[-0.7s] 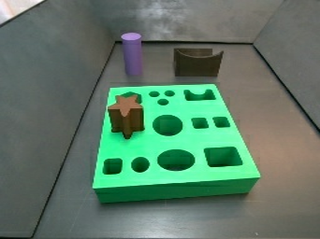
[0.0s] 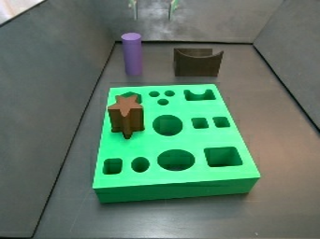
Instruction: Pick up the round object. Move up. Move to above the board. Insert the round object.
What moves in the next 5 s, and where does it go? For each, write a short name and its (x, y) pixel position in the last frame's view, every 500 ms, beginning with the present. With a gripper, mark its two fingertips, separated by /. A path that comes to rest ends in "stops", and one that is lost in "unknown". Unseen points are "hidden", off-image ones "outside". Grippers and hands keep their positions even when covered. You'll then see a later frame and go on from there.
purple cylinder: (133, 54) (133, 54) (133, 55) (135, 54) (135, 54) (136, 51) (132, 31) (127, 13) (122, 0) hidden hidden
gripper: (169, 20)/(139, 19) (156, 37)/(127, 37) (152, 50)/(122, 50) (143, 52)/(130, 52) (143, 52)/(130, 52) (144, 47)/(130, 48) (142, 30)/(127, 30) (136, 7)/(121, 6) outside outside outside

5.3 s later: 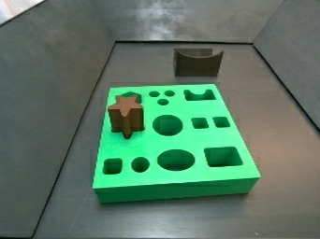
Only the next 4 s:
purple cylinder: hidden hidden hidden (150, 0) (163, 9) (169, 38) (171, 65) (169, 90) (166, 109)
gripper: outside outside outside outside outside (186, 32)/(158, 32) (185, 65)/(160, 65) (184, 89)/(160, 88) (178, 108)/(156, 108)

